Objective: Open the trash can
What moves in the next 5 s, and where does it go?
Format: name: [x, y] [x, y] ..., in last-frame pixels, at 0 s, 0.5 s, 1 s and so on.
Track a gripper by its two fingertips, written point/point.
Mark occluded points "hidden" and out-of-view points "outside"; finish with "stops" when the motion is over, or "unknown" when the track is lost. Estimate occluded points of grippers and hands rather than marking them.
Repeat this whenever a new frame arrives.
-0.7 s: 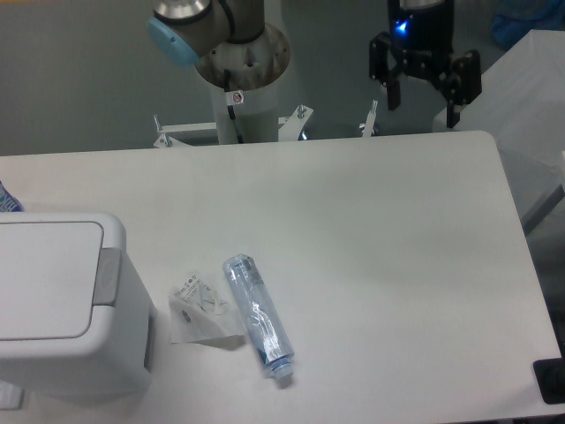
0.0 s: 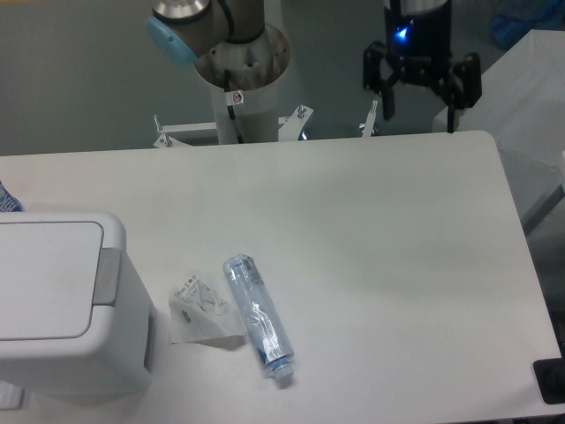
gripper: [451, 124]/[391, 112] [421, 173]/[354, 170] [347, 221]/[279, 223] [257, 270]/[187, 275] [220, 277]/[149, 281] [200, 281]/[130, 285] [190, 286]/[120, 290] [183, 291]/[114, 295] stops

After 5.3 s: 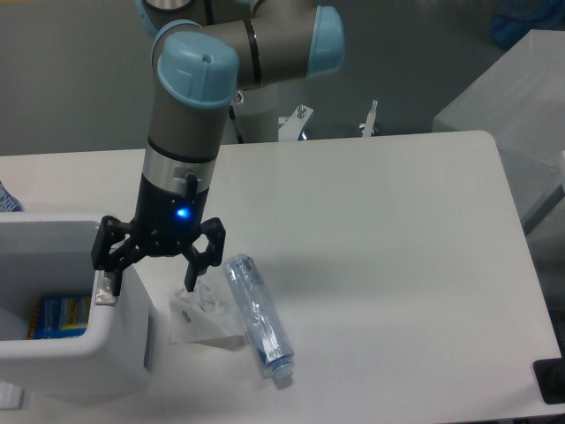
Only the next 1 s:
gripper: [185, 290]/[117, 294] [186, 287]/[115, 289] [311, 263]/[234, 265]

